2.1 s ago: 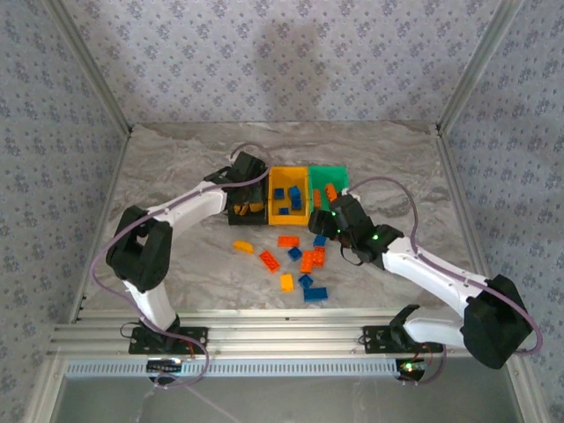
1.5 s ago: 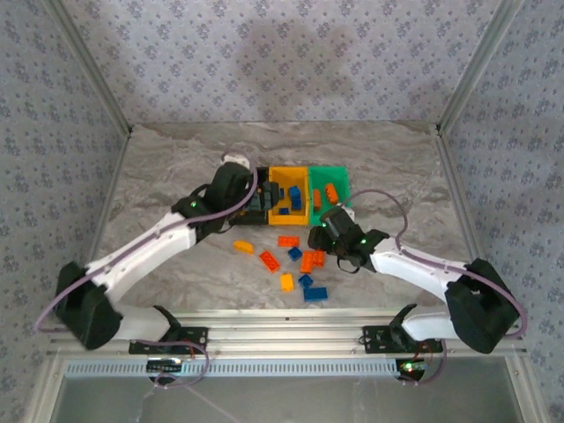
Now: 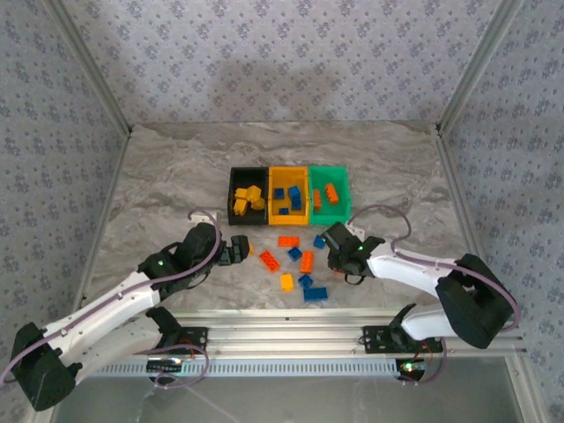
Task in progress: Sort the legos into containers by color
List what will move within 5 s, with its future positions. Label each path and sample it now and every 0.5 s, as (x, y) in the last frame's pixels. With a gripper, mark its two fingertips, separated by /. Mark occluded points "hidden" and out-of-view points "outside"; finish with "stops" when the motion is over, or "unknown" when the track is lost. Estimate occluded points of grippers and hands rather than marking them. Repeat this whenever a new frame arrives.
orange lego brick: (338, 266) hidden (326, 199) hidden (326, 198) stops
curved yellow lego brick: (243, 247) (243, 247) (243, 247) (243, 247) hidden hidden hidden hidden hidden (257, 190) (257, 190)
robot's left gripper: (212, 244)/(243, 241) (209, 251)/(240, 248) (205, 255)/(236, 251) (211, 255)/(241, 250) (227, 246)/(255, 237) (235, 248)/(248, 243) (235, 246)/(239, 244) (235, 193)/(241, 192) (238, 184)/(257, 180) (240, 202)/(271, 198) (220, 252)/(249, 248)
robot's right gripper: (336, 259)/(345, 261) (329, 206)/(338, 208) (321, 186)/(336, 190) (310, 194)/(332, 199) (316, 212)/(338, 217) (324, 214)/(346, 220) (326, 216)/(348, 222) (328, 217)/(350, 224) (336, 221)/(358, 229) (326, 233)/(349, 239) (318, 241)/(342, 247)

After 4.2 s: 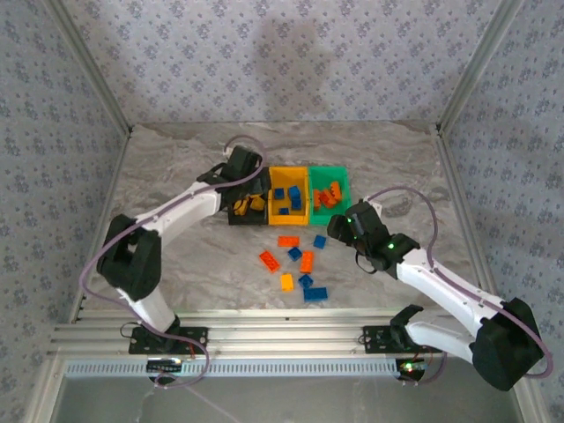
small blue lego brick: (320, 241) hidden hidden hidden hidden hidden (282, 200) stops
robot's left gripper: (237, 184)/(263, 179) (237, 227)/(267, 226) (217, 256)/(246, 252) (215, 258)/(243, 253) (214, 257)/(242, 252) (213, 259)/(242, 254) (212, 260)/(241, 255) (196, 251)/(227, 245) (189, 252)/(219, 245) (189, 254)/(219, 246) (193, 256)/(223, 248)
robot's right gripper: (335, 223)/(357, 231) (321, 241)/(344, 247) (316, 236)/(339, 243) (321, 238)/(334, 242) (318, 228)/(327, 230) (284, 193)/(294, 193) (278, 186)/(299, 188) (263, 233)/(284, 229) (260, 264)/(278, 255) (266, 264)/(275, 260) (293, 219)/(302, 218)

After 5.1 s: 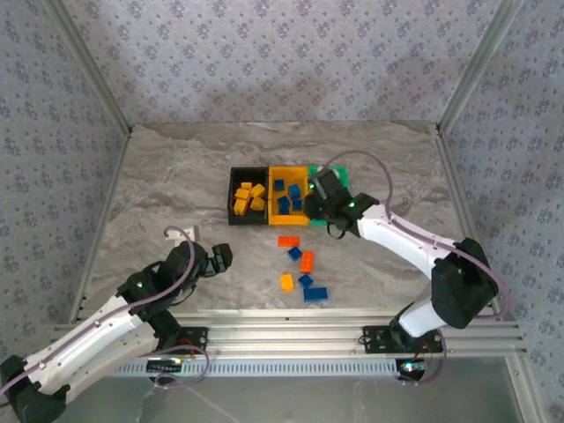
small yellow lego brick: (286, 282) (286, 282) (286, 282) (286, 282) hidden hidden hidden hidden (253, 201) stops
orange lego brick: (307, 262) (307, 262) (307, 262) (307, 262) (307, 262) (307, 262) (307, 262) (307, 262) (307, 262) (307, 262) (314, 241)
robot's left gripper: (195, 255)/(225, 248) (209, 257)/(239, 254) (240, 258)/(268, 262) (277, 269)/(298, 280) (274, 278)/(287, 285) (268, 262)/(278, 266) (238, 192)/(249, 191) (237, 187)/(254, 185) (234, 188)/(265, 184) (216, 233)/(245, 228) (211, 240)/(239, 235)
robot's right gripper: (309, 205)/(318, 205) (318, 184)/(332, 187) (316, 189)/(338, 194) (330, 210)/(353, 216) (336, 209)/(359, 216) (337, 209)/(360, 217) (332, 217)/(354, 224) (326, 226)/(349, 231) (311, 247)/(334, 248) (300, 261)/(323, 260) (317, 260)/(326, 260)

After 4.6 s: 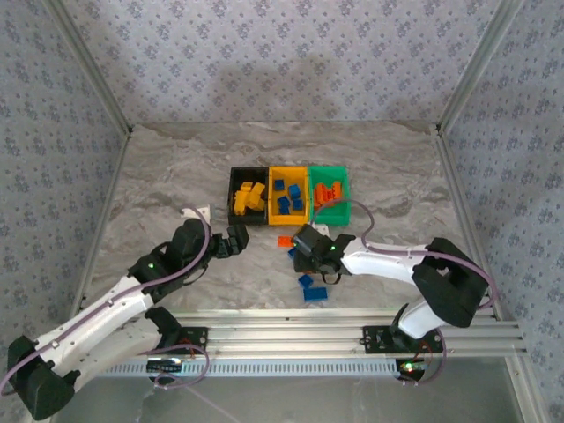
orange lego brick: (307, 262) (316, 236) (326, 210) (331, 195) hidden hidden hidden (333, 195) (333, 195) (333, 195) hidden
robot's left gripper: (214, 234)/(243, 229) (211, 242)/(239, 237) (212, 253)/(240, 248) (213, 254)/(241, 249) (212, 255)/(240, 250) stops
robot's right gripper: (301, 261)/(323, 261) (321, 256)/(329, 257) (331, 197)/(339, 199) (331, 185)/(342, 188) (319, 181)/(343, 186) (302, 254)/(330, 250) (293, 254)/(315, 248) (288, 253)/(309, 247) (297, 245)/(310, 242) (287, 233)/(298, 230) (281, 190)/(292, 190)

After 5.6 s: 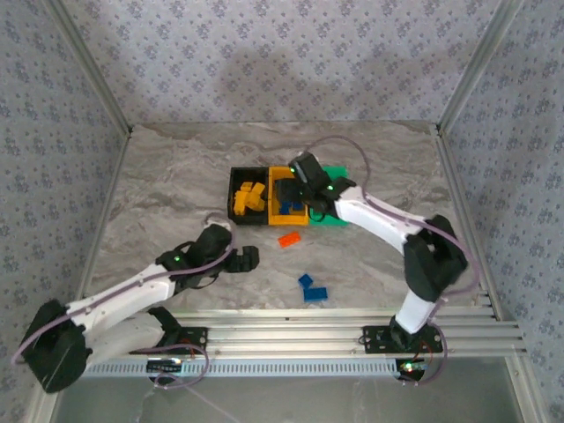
small blue lego brick: (305, 281) hidden hidden hidden hidden hidden (296, 201) stops
robot's left gripper: (225, 255)/(254, 254) (281, 268)/(306, 282) (293, 272)/(312, 285) (283, 270)/(302, 281) (287, 271)/(295, 276) (285, 217)/(294, 220) (282, 191)/(299, 194) (269, 187)/(300, 191) (231, 240)/(261, 243) (224, 244)/(254, 245) (221, 246)/(252, 248)
robot's right gripper: (283, 189)/(307, 190) (322, 223)/(347, 226) (335, 227)/(360, 232) (337, 226)/(362, 232) (339, 225)/(364, 231) (339, 227)/(364, 233) (338, 231)/(363, 238) (315, 265)/(341, 265) (302, 293)/(330, 286) (299, 296)/(326, 287) (303, 292)/(323, 286)

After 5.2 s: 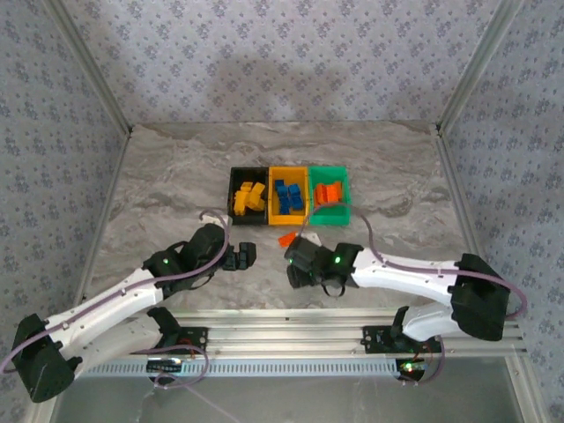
orange lego brick: (289, 240) (289, 240) (289, 240) hidden hidden hidden hidden hidden hidden hidden (331, 210)
robot's left gripper: (220, 247)/(250, 248) (218, 251)/(248, 252) (216, 252)/(246, 253) (212, 253)/(242, 253) (209, 254)/(239, 253) (208, 256)/(238, 255) (207, 256)/(237, 254) (207, 255)/(237, 252) (207, 255)/(237, 252) (207, 254)/(237, 251) (201, 233)/(233, 229)
robot's right gripper: (296, 275)/(316, 269) (282, 196)/(301, 195) (274, 185)/(299, 184) (268, 196)/(297, 193) (281, 246)/(309, 242) (283, 242)/(310, 239) (281, 239)/(303, 236) (282, 240)/(301, 237) (296, 219)/(316, 218) (314, 190)/(339, 194) (314, 177)/(343, 182)

